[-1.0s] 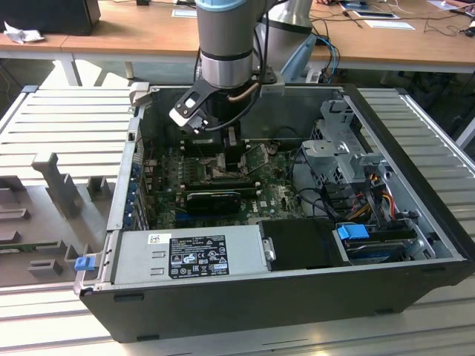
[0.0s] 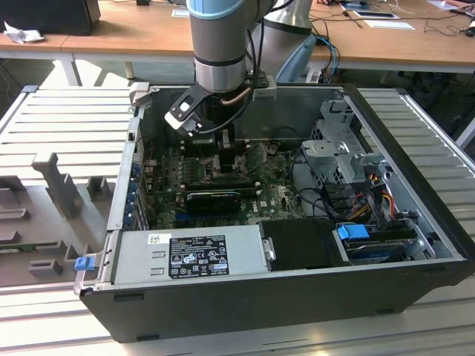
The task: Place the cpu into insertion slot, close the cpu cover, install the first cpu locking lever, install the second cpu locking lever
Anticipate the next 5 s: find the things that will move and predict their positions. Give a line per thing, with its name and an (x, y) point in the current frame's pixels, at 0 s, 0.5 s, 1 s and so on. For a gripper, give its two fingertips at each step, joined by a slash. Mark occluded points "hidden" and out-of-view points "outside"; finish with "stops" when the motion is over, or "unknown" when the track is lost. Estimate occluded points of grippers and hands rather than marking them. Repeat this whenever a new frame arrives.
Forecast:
gripper: (227, 172)/(225, 157) (226, 174)/(224, 159) (226, 176)/(224, 162) (225, 177)/(224, 162) (225, 177)/(224, 162) (225, 177)/(224, 163) (226, 177)/(224, 163) (226, 176)/(224, 159) (226, 166)/(225, 162) (226, 162)/(225, 162) (226, 161)/(226, 161)

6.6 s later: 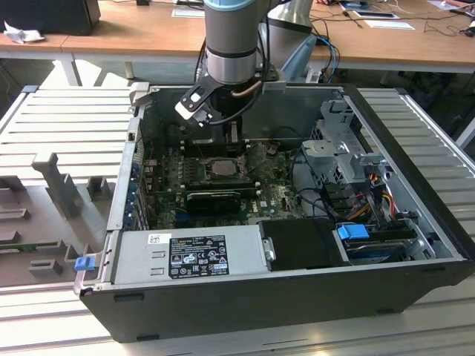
gripper: (232, 158)/(232, 157) (234, 157)/(234, 157) (234, 154)/(234, 154) (235, 153)/(235, 153) (235, 153)/(235, 152) (236, 152)/(236, 151) (237, 149)/(237, 149) (240, 149)/(240, 149) (243, 149)/(242, 149) stops

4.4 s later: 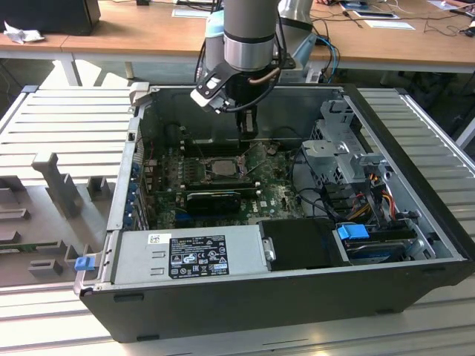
gripper: (244, 149)/(244, 148) (246, 148)/(246, 148) (248, 148)/(248, 148) (254, 147)/(254, 146) (264, 146)/(264, 146) (271, 147)/(271, 147) (273, 149)/(273, 148) (273, 154)/(273, 154) (269, 155)/(269, 154) (266, 155)/(266, 154) (264, 155)/(264, 155)

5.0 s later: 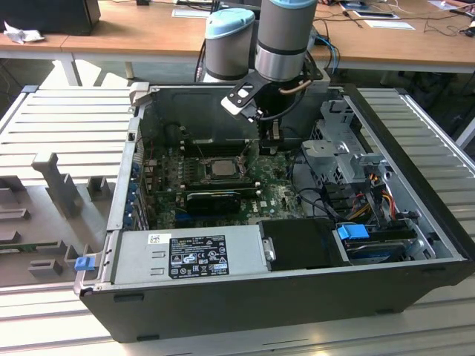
metal CPU socket cover: (250, 156) (249, 156) (248, 156) (247, 156) (247, 156) (246, 156) (245, 156) (244, 156) (244, 156) (243, 156) (239, 158)
gripper: (264, 155)/(264, 155) (262, 155)/(262, 155) (261, 155)/(261, 155) (260, 155)/(260, 155) (259, 155)/(259, 155) (258, 155)/(258, 155) (256, 155)/(256, 155) (254, 155)/(254, 155) stops

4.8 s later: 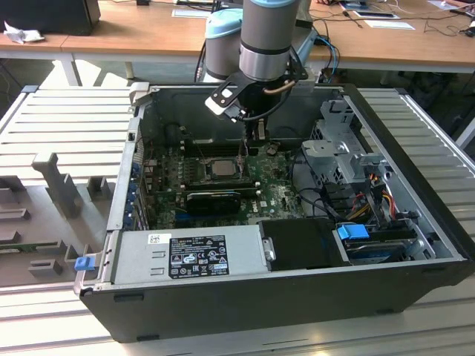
metal CPU socket cover: (242, 156) (235, 160) (228, 165) (224, 168) stops
gripper: (252, 155)/(252, 155) (250, 155)/(250, 155) (248, 155)/(248, 155) (248, 155)/(248, 155) (245, 156)/(245, 156) (240, 158)/(240, 158) (236, 159)/(236, 159) (232, 159)/(232, 159) (229, 159)/(229, 159) stops

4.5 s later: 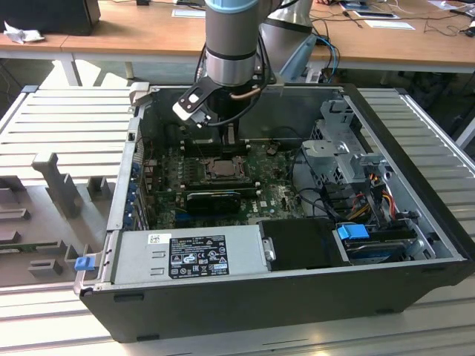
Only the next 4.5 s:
gripper: (227, 159)/(227, 159) (227, 156)/(227, 156) (227, 152)/(227, 152) stops

